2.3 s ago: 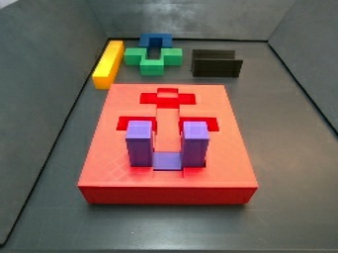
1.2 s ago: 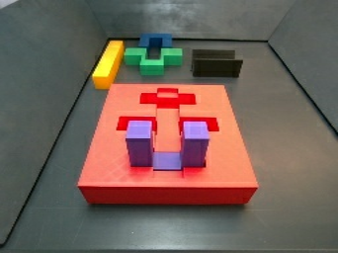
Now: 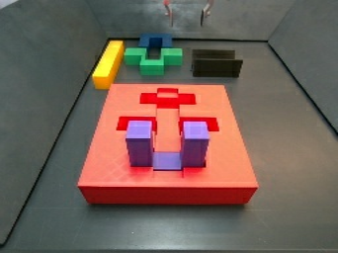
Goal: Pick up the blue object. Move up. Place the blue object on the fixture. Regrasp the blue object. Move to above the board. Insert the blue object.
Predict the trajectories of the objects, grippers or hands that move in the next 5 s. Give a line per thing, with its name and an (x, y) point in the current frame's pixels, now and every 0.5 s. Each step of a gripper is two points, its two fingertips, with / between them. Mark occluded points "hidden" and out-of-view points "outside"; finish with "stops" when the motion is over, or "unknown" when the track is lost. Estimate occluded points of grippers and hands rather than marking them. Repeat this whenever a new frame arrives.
blue U-shaped block: (155, 43) (155, 43) (155, 43) (155, 43) (155, 43) (161, 43) (161, 43) (160, 43) (160, 40) (159, 30) (159, 30)
gripper: (201, 23)/(172, 23) (197, 25)/(168, 26) (193, 41)/(166, 41) (189, 45)/(162, 44) (187, 50)/(160, 49) (182, 51)/(165, 50) (179, 51)/(167, 50) (178, 50)/(166, 49) (177, 51)/(165, 50) (177, 36)/(165, 36) (176, 38)/(164, 37)

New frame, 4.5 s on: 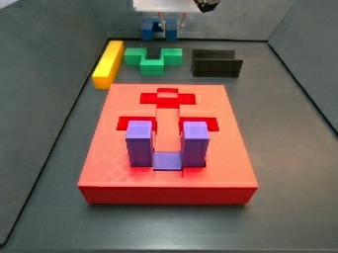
blue U-shaped block: (159, 30) (159, 30) (173, 23) (187, 12) (200, 9) (212, 10) (216, 20) (218, 33) (218, 44) (223, 48) (222, 53)
gripper: (177, 36)/(165, 36) (176, 38)/(164, 37) (191, 30)/(177, 30) (212, 15)/(196, 16) (224, 6)/(207, 8) (240, 6)/(222, 9) (246, 12)/(228, 14) (247, 28)/(231, 29) (245, 37)/(229, 37) (249, 39)/(233, 40) (248, 47)/(233, 48)

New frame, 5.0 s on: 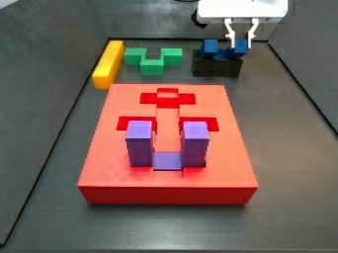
gripper: (248, 47)/(233, 48) (258, 47)/(224, 48) (267, 22)/(231, 20) (277, 14)/(240, 18) (269, 12)/(231, 13) (281, 8)/(241, 10) (280, 13)/(242, 17) (281, 31)/(242, 35) (272, 36)/(234, 40) (271, 35)/(233, 39) (265, 43)/(229, 46)

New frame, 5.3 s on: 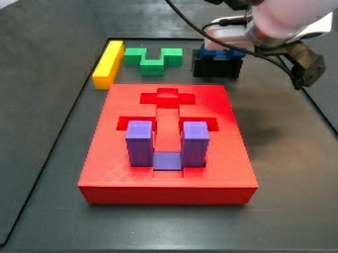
gripper: (261, 48)/(226, 50) (251, 51)/(230, 52) (250, 50)/(235, 51) (251, 50)/(236, 51) (250, 50)/(235, 51) (265, 1)/(247, 2) outside outside outside outside outside

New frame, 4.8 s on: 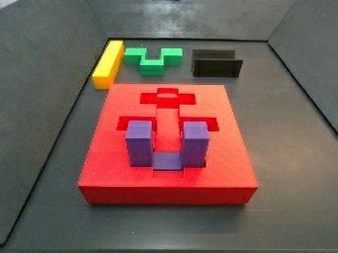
blue U-shaped block: hidden (178, 1) (180, 17) (182, 33) (183, 49) (178, 58) (172, 66) (168, 73) (168, 75) (167, 80) (168, 90)
gripper: outside outside outside (223, 16)/(199, 18) (217, 32)/(193, 34) (208, 37)/(184, 39) (206, 52)/(183, 53) (200, 60)/(178, 61) (201, 60)/(179, 61) (200, 65)/(178, 66) (199, 82)/(178, 83)

